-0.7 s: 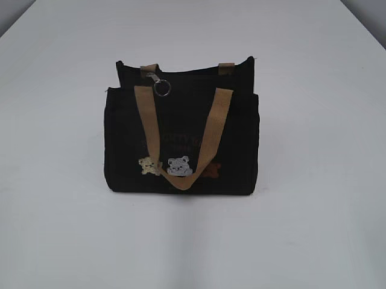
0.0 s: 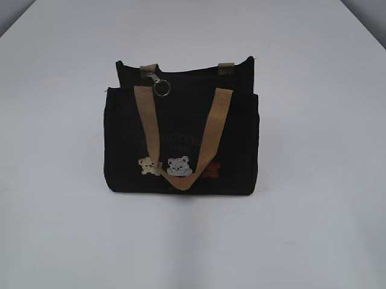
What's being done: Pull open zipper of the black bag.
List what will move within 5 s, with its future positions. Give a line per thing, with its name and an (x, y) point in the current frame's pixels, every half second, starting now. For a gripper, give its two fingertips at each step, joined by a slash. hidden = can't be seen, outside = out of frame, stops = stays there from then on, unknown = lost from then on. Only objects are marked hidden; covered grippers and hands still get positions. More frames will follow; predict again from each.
metal zipper pull with ring: (160, 85) (160, 85) (160, 85) (160, 85) (160, 86) (160, 85) (178, 79) (236, 75) (239, 88) stops
robot's left gripper: outside outside (77, 107)/(91, 123) (124, 109)/(133, 120) (135, 117)/(137, 119) (136, 117)/(137, 119) (136, 116)/(138, 118) (136, 116)/(138, 118) (100, 147)/(116, 148) outside/(6, 159) outside
robot's right gripper: outside outside outside outside (256, 78)/(271, 59) (157, 89)/(167, 69) (167, 78)/(167, 78) (260, 71)/(261, 71) (297, 120)/(323, 119) outside outside

